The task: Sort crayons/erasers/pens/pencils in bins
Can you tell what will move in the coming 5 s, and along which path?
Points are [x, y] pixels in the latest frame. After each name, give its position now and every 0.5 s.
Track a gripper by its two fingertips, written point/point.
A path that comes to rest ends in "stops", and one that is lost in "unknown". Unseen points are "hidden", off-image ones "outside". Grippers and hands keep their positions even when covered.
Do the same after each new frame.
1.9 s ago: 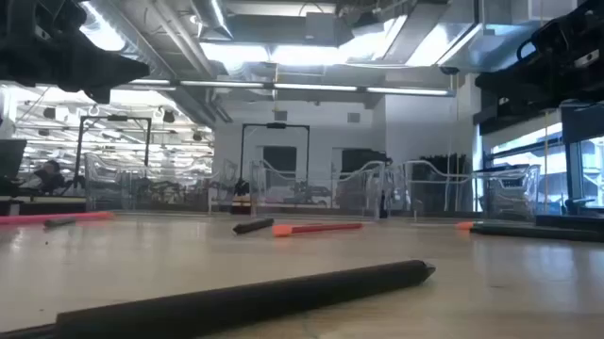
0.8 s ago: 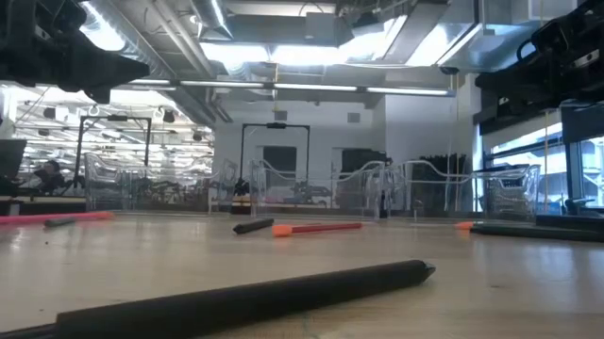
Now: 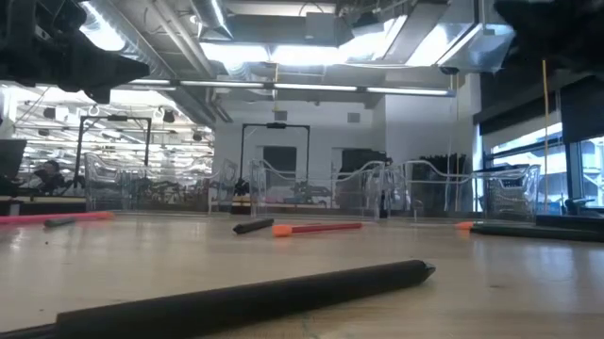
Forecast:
clear plastic bin: [467, 192] [467, 192] [467, 192] [467, 192] [467, 192] [467, 192] [467, 192] [467, 192] [469, 192] [479, 190] [494, 187]
robot's left gripper: [148, 69]/[148, 69] [148, 69]/[148, 69] [148, 69]/[148, 69] outside outside outside stops
robot's right gripper: outside [468, 28]/[468, 29] [471, 52]/[471, 52] [467, 63]/[467, 63] [477, 113]/[478, 114] [462, 148]/[468, 152] [453, 199]/[458, 199] [456, 219]/[461, 217] [468, 229]/[471, 227] stops

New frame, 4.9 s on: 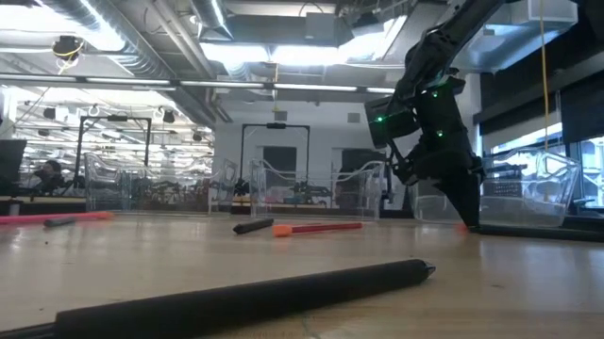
green pencil with orange eraser cap: [535, 231] [536, 231] [540, 224] [509, 189] [477, 152] [461, 150] [459, 176] [459, 201] [459, 218] stops
clear plastic bin: [494, 187] [494, 187] [494, 188] [486, 191] stops
robot's left gripper: outside outside outside outside outside outside outside outside outside [197, 7]/[197, 7] [133, 57]/[133, 57]
robot's right gripper: [472, 230]/[473, 230] [474, 229]/[474, 229] [482, 223]/[482, 223] [459, 192]/[459, 192] [419, 136]/[419, 137] [417, 144]/[417, 144] [425, 175]/[424, 175] [426, 176]/[425, 175] [394, 119]/[394, 123] [400, 33]/[394, 48] [403, 28]/[398, 42]

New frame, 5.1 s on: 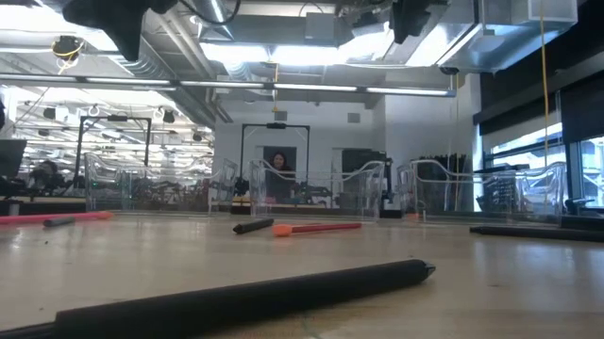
pink pencil with orange eraser cap: [51, 218] [51, 218] [51, 218] [51, 218] [51, 218] [51, 218] [75, 195] [116, 155] [156, 115] [191, 77] [223, 39]
robot's left gripper: [134, 61]/[134, 61] [122, 72]/[130, 69] [106, 145]/[115, 145] [109, 182]/[117, 183] [103, 200]/[111, 201] [103, 214]/[111, 215] [100, 219]/[103, 219] [120, 205]/[121, 205] [194, 125]/[195, 125] [249, 53]/[249, 53] [262, 3]/[262, 2]
robot's right gripper: [403, 27]/[397, 42] [403, 28]/[397, 42] [403, 28]/[397, 42] [403, 28]/[396, 42] [403, 28]/[396, 42] [403, 28]/[396, 42] [403, 28]/[396, 42] [403, 28]/[396, 42] [399, 29]/[393, 42] outside/[338, 10] outside/[283, 10]

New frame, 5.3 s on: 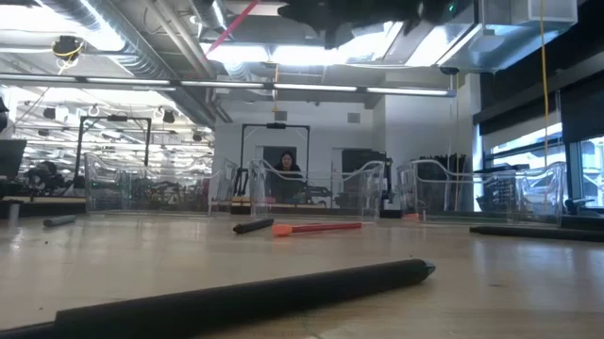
pink pencil with orange eraser cap: [242, 17] [241, 13] [240, 8] [240, 8] [239, 10] [239, 12] [239, 15] [239, 19] [260, 33] [321, 55] [408, 93]
gray crayon: [59, 221] [59, 221] [59, 221] [59, 221] [59, 221] [59, 221] [59, 221] [59, 221] [59, 221] [55, 221] [46, 221]
robot's right gripper: outside/[278, 8] outside/[253, 9] outside/[248, 3] outside/[248, 4] outside outside outside outside/[248, 3] [254, 20]/[254, 23] [330, 40]/[331, 42] [401, 87]/[403, 88]

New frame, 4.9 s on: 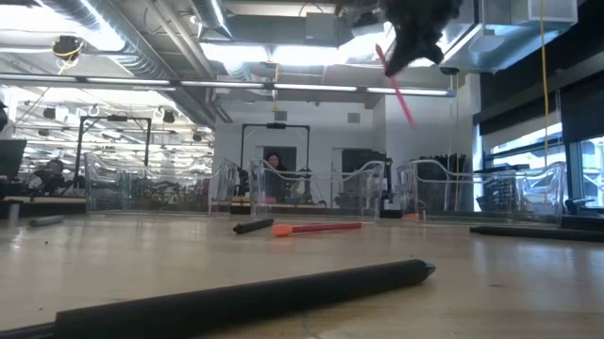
pink pencil with orange eraser cap: [395, 86] [443, 114] [460, 149] [471, 176] [472, 187] [470, 217] stops
robot's left gripper: outside [247, 0]/outside outside outside outside [240, 13]/[244, 4] [157, 57]/[168, 51] [92, 87]/[109, 86] [64, 166]/[83, 166] [51, 205]/[71, 207] [47, 222]/[68, 223]
robot's right gripper: [387, 75]/[388, 77] [432, 108]/[433, 108] [443, 145]/[443, 145] [456, 178]/[457, 177] [454, 179]/[454, 178] [448, 170]/[450, 169] [413, 119]/[415, 120] [390, 29]/[387, 37] outside stops

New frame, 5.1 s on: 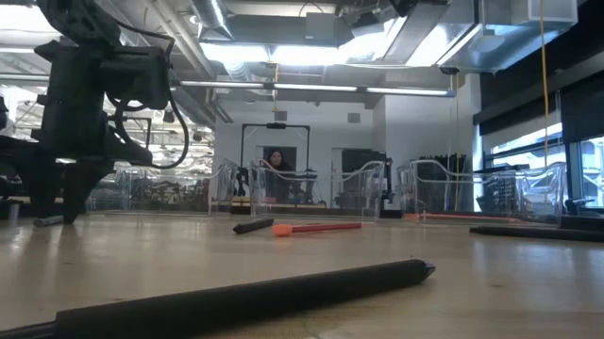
gray crayon: [50, 221] [91, 198] [133, 175] [193, 138] [265, 92] [284, 133] [286, 175] [286, 196] [286, 213] stops
robot's left gripper: [48, 223]/[68, 223] [57, 223]/[59, 223] [117, 194]/[117, 194] [218, 106]/[218, 106] [272, 93]/[272, 93] [293, 139]/[293, 139] [290, 171]/[291, 171] [288, 173]/[290, 173] [288, 154]/[291, 152] [213, 109]/[218, 104] [63, 70]/[70, 62]
robot's right gripper: outside outside outside outside outside outside outside/[375, 9] outside/[375, 9] outside/[375, 9] [384, 3]/[380, 13] outside

